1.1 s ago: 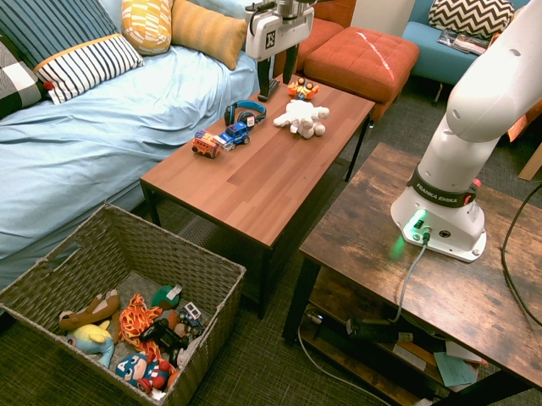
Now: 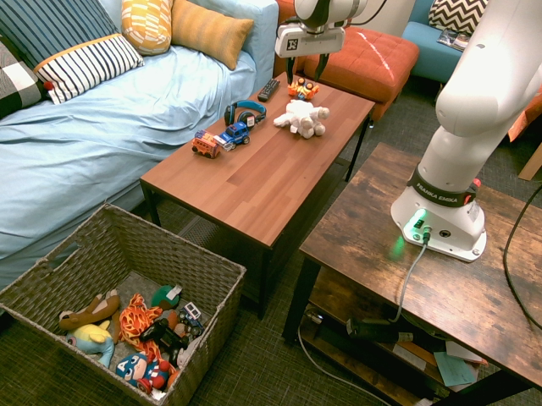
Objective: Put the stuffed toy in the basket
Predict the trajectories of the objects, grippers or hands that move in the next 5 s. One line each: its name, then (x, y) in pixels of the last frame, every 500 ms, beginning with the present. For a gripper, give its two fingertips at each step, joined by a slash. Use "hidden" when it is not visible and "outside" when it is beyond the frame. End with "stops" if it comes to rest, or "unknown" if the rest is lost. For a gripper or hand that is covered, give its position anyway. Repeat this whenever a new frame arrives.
white stuffed animal: (302, 118) (302, 118) (302, 118) (302, 118) (301, 119) (289, 106) (252, 84) (193, 94) (135, 156) (111, 212) (112, 250)
gripper: (313, 81)/(290, 84) (316, 98)/(294, 100) (314, 109)/(292, 110) (312, 119)/(292, 120) (311, 121)/(291, 122) (292, 118)/(284, 118) (256, 69)/(252, 69) (189, 86)/(185, 86) (143, 136)/(139, 139) (108, 216)/(103, 219) (108, 237)/(103, 241)

